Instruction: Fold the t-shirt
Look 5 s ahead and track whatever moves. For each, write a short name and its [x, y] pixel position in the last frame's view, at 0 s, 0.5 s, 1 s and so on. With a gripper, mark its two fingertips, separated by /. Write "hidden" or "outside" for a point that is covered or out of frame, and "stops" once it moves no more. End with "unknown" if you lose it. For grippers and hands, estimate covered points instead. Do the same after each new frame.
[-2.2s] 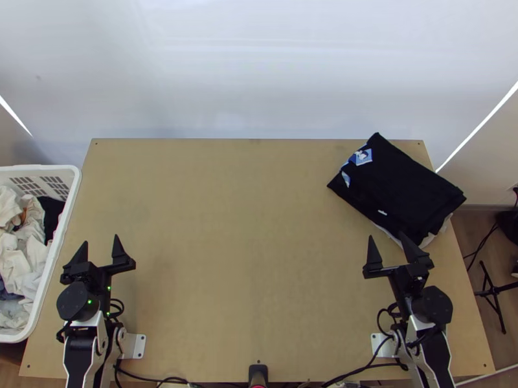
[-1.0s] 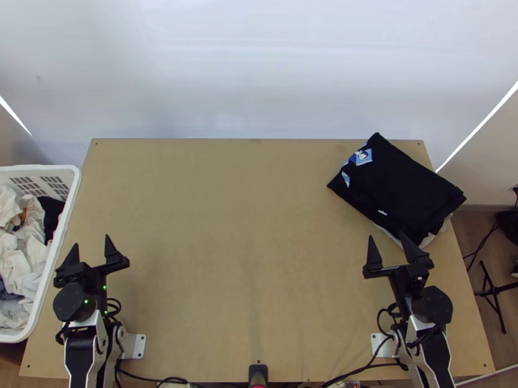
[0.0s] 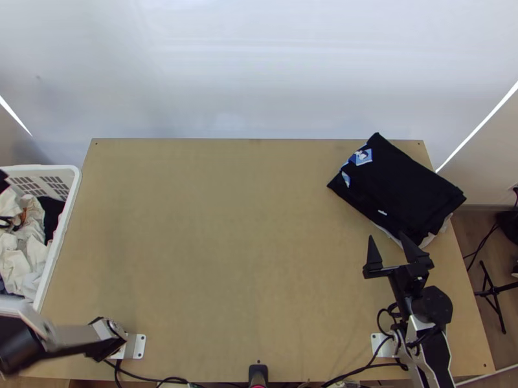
cream McLaren t-shirt: [16, 242] [16, 242] [16, 242] [16, 242] [14, 239] [15, 216] [68, 195] [147, 191] [201, 214] [224, 225] [226, 227]
robot's left gripper: outside outside/[2, 213] outside/[12, 230] [1, 249]/[21, 241] outside outside [63, 104]/[63, 104] [216, 153]/[216, 153] [302, 226]/[302, 227] [308, 219]/[337, 245] [192, 154]/[225, 160]

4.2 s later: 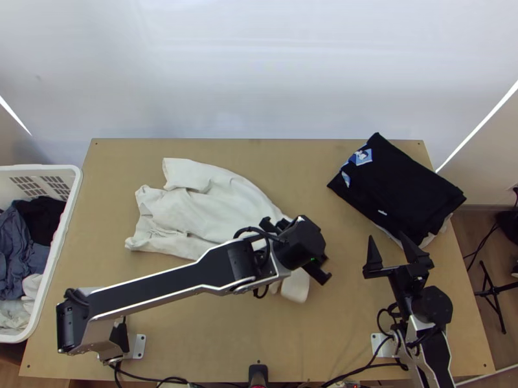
robot's left gripper: [307, 233]/[327, 251] [278, 179]/[311, 198] [155, 177]/[188, 179] [114, 231]/[147, 233] [100, 246]/[133, 245] [96, 250]/[129, 248] [95, 250]/[128, 247] [94, 249]/[127, 246] [95, 247]/[128, 244] stops
robot's right gripper: [367, 236]/[399, 232] [367, 236]/[399, 232] [366, 236]/[397, 232] [363, 237]/[394, 232] [351, 243]/[379, 235] [345, 235]/[371, 229] [336, 236]/[354, 241] [329, 254]/[344, 270] [329, 272]/[338, 280] [330, 270]/[335, 274] [323, 269]/[328, 271]

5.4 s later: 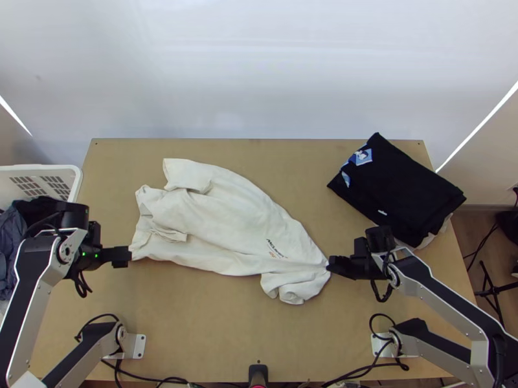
cream McLaren t-shirt: [228, 230] [229, 230] [229, 230] [229, 230] [229, 230] [231, 226] [228, 210] [226, 180] [230, 136] [241, 100] [252, 183]
robot's left gripper: [93, 262]/[125, 260] [106, 264]/[134, 263] [113, 262]/[133, 263] [121, 259]/[140, 261] [124, 256]/[142, 258] [136, 255]/[136, 255] [102, 210]/[102, 210] [64, 147]/[64, 147] [49, 82]/[49, 82] [7, 24]/[7, 24] outside
robot's right gripper: [326, 269]/[326, 269] [327, 269]/[328, 269] [329, 268]/[329, 268] [329, 267]/[329, 267] [329, 267]/[329, 267] [330, 266]/[330, 266] [357, 222]/[357, 222] [388, 150]/[388, 150] [397, 72]/[398, 72] [449, 20]/[449, 20] outside

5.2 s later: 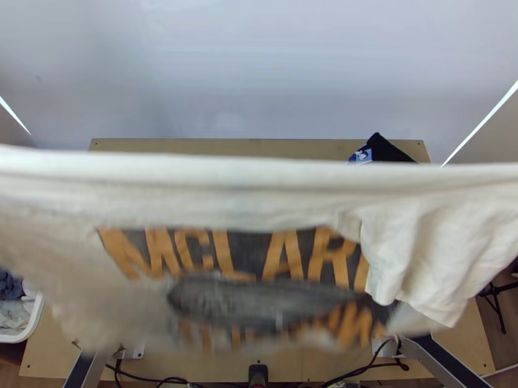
cream McLaren t-shirt: [255, 247] [249, 258] [244, 270] [234, 266] [229, 246] [227, 236] [227, 239] [227, 243] [228, 247] stops
robot's left gripper: outside [82, 214]/[82, 214] [113, 202]/[113, 202] [123, 175]/[123, 175] [128, 162]/[128, 162] [134, 158]/[134, 158] [135, 167]/[135, 167] [127, 181]/[127, 181] [125, 194]/[125, 194] [129, 210]/[129, 210] [125, 223]/[136, 219]
robot's right gripper: outside [408, 208]/[408, 208] [366, 206]/[366, 206] [336, 174]/[336, 174] [323, 159]/[324, 159] [319, 149]/[319, 149] [326, 157]/[327, 158] [331, 170]/[331, 170] [331, 192]/[331, 192] [332, 207]/[333, 207] [329, 213]/[333, 214]

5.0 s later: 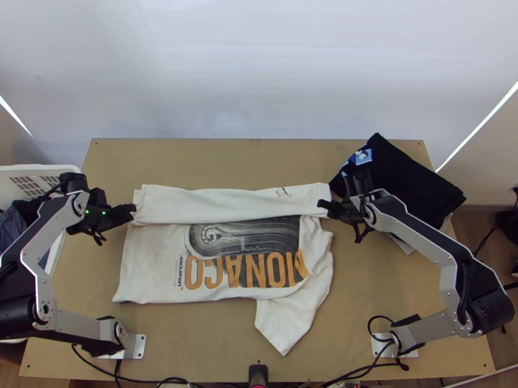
robot's left gripper: [125, 223]/[136, 219] [108, 219]/[133, 213] [109, 222]/[135, 216] [110, 221]/[136, 214] [112, 220]/[138, 213] [112, 218]/[138, 211] [113, 227]/[140, 224] [113, 260]/[138, 271] [107, 290]/[129, 308] [122, 295]/[123, 296] [126, 280]/[126, 280]
robot's right gripper: [329, 213]/[333, 214] [330, 228]/[346, 234] [327, 286]/[354, 290] [325, 296]/[347, 298] [315, 293]/[336, 295] [315, 291]/[329, 293] [316, 288]/[317, 288] [317, 283]/[317, 283] [318, 281]/[319, 281] [317, 278]/[317, 278] [317, 270]/[317, 270]

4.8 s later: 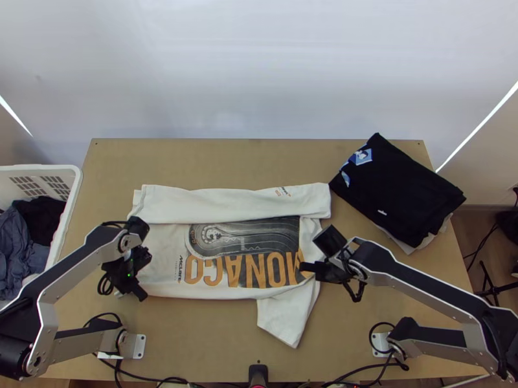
cream McLaren t-shirt: [229, 247] [233, 237] [234, 224] [232, 217] [232, 212] [235, 209] stops
robot's left gripper: [124, 292]/[124, 292] [128, 258]/[128, 258] [131, 224]/[131, 224] [136, 199]/[136, 199] [136, 191]/[136, 191] [138, 193]/[139, 193] [134, 190]/[159, 191] [132, 203]/[151, 197] [142, 211]/[157, 206] [146, 211]/[161, 207] [158, 212]/[169, 211]
robot's right gripper: [317, 277]/[317, 277] [321, 252]/[321, 252] [327, 226]/[327, 226] [322, 204]/[322, 204] [319, 185]/[319, 185] [317, 179]/[318, 179] [323, 160]/[347, 172] [313, 159]/[340, 172] [305, 167]/[333, 178] stops

